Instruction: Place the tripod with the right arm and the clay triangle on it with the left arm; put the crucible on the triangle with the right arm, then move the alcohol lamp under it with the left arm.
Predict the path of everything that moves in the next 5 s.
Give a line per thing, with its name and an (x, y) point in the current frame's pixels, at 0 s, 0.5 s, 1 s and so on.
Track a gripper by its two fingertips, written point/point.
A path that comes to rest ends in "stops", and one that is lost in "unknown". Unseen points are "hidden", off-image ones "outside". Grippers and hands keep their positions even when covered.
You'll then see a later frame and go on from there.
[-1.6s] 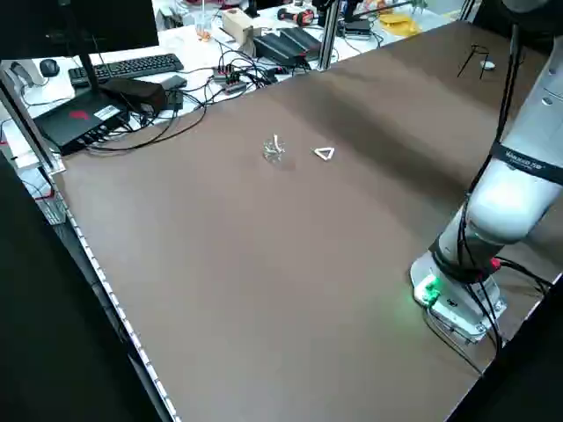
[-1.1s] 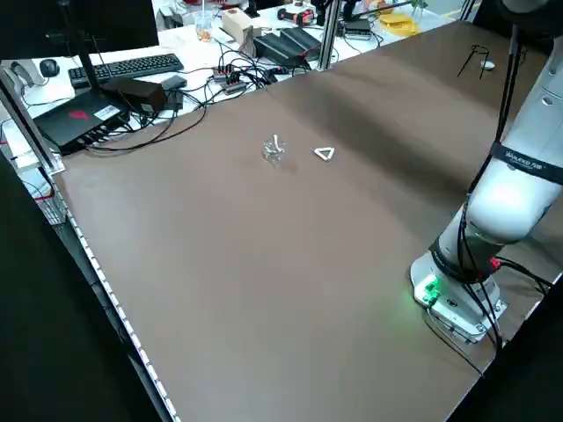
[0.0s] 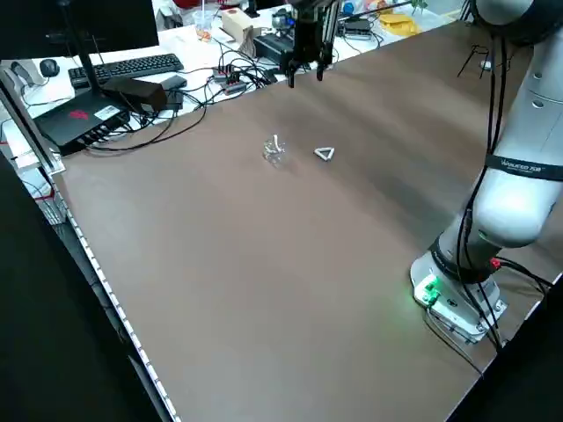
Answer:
black wire tripod: (474, 61) (474, 61) (474, 61) (471, 61) (468, 61) (460, 64) (449, 69) (434, 76) (420, 82) (413, 89) (407, 97)
white clay triangle: (325, 153) (325, 153) (325, 153) (325, 153) (325, 153) (325, 153) (324, 153) (320, 151) (317, 149) (313, 124) (309, 98)
left gripper: (291, 87)/(319, 80) (295, 108)/(321, 101) (299, 127)/(323, 120) (305, 139)/(326, 132) (311, 152)/(328, 143) (312, 158)/(328, 149) (312, 161)/(326, 153) (313, 159)/(323, 153) (315, 157)/(319, 152) (311, 130)/(315, 125) (306, 103)/(311, 98)
right gripper: (482, 31)/(497, 35) (482, 40)/(492, 44) (481, 48)/(488, 51) (480, 48)/(485, 50) (478, 48)/(483, 49) (471, 51)/(475, 52) (461, 55)/(465, 57) (446, 62)/(451, 64) (432, 69)/(436, 70) (425, 77)/(430, 79) (419, 85)/(423, 87)

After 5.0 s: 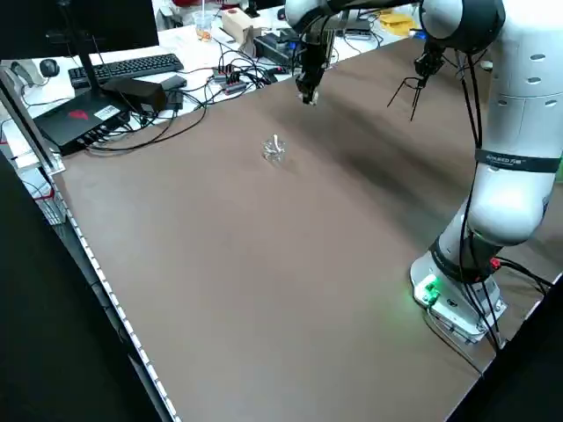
white clay triangle: (309, 98) (336, 85) (362, 72) (383, 71) (399, 76) (411, 76) (415, 84) stops
left gripper: (306, 103)/(311, 98) (333, 90)/(338, 86) (360, 77)/(365, 73) (380, 76)/(386, 72) (396, 81)/(401, 77) (408, 80)/(413, 76) (413, 87)/(417, 82) (405, 83)/(411, 77) (389, 70)/(397, 63) (374, 58)/(384, 49) (334, 60)/(351, 51)
right gripper: (419, 85)/(423, 87) (418, 87)/(424, 88) (417, 88)/(425, 90) (421, 73)/(432, 74) (433, 50)/(447, 50) (454, 32)/(469, 35) (472, 34)/(487, 37) (480, 40)/(495, 44) (482, 48)/(497, 52) (483, 55)/(498, 60) (484, 60)/(497, 65)

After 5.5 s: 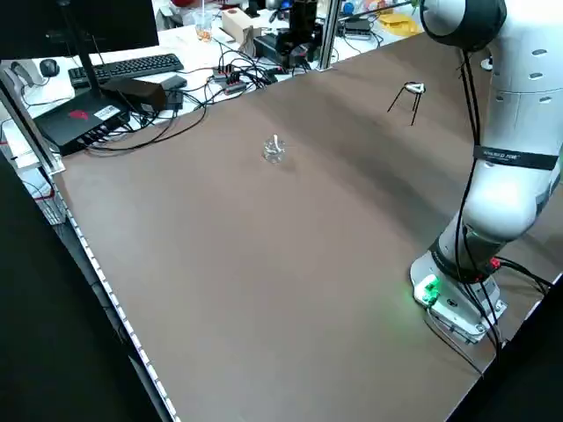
small white crucible: (487, 65) hidden hidden hidden hidden hidden (419, 69) hidden hidden hidden hidden
left gripper: (285, 69)/(311, 60) (244, 75)/(282, 70) (242, 84)/(276, 84) (244, 92)/(272, 98) (247, 102)/(271, 113) (258, 121)/(281, 132) (268, 139)/(289, 149) (267, 142)/(288, 154) (267, 145)/(286, 156) (269, 144)/(286, 153) (278, 138)/(294, 147)
right gripper: (484, 62)/(495, 68) (484, 60)/(495, 65) (470, 55)/(481, 60) (456, 50)/(466, 55) (442, 47)/(451, 52) (429, 59)/(439, 63) (419, 69)/(428, 74) (418, 74)/(428, 78) (417, 77)/(427, 81) (416, 77)/(427, 82) (415, 74)/(431, 78)

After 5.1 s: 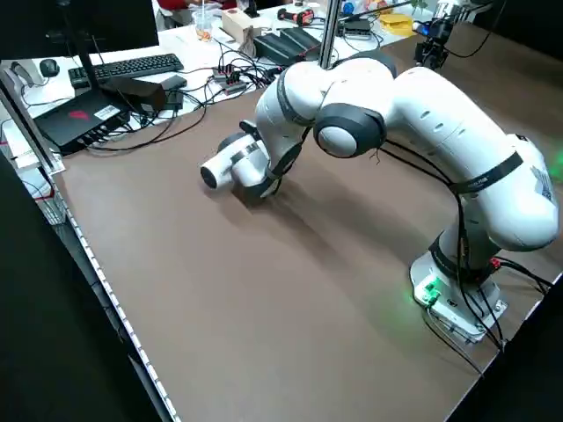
left gripper: (281, 136)/(296, 145) (320, 110)/(333, 117) (352, 98)/(365, 105) (371, 95)/(384, 102) (380, 96)/(392, 103) (385, 100)/(397, 107) (390, 104)/(402, 111) (393, 105)/(405, 114) stops
right gripper: (415, 73)/(432, 77) (436, 43)/(448, 44) (450, 23)/(460, 25) outside outside outside outside outside outside outside outside

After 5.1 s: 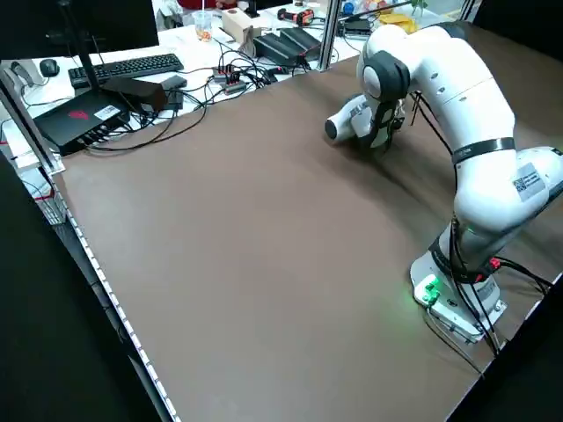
left gripper: (390, 103)/(407, 116) (385, 101)/(402, 112) (380, 99)/(397, 109) (384, 99)/(399, 108) (389, 99)/(402, 107) (395, 101)/(408, 109) (401, 102)/(413, 112) (381, 81)/(397, 90) (362, 60)/(380, 68) (352, 46)/(372, 54) (349, 37)/(368, 45)

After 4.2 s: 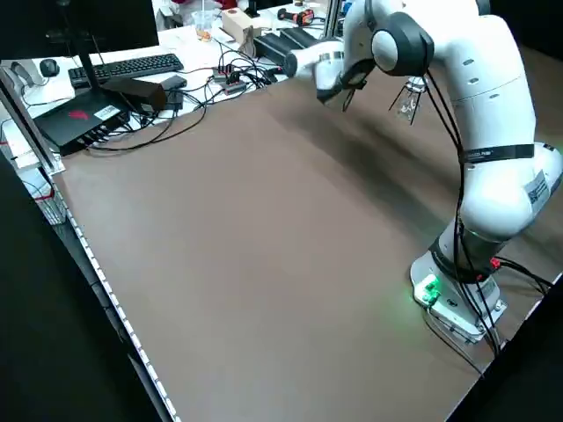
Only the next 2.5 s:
left gripper: (354, 52)/(374, 60) (351, 43)/(370, 50) (348, 34)/(367, 41) (340, 29)/(360, 34) (329, 28)/(352, 30) (323, 27)/(347, 28)

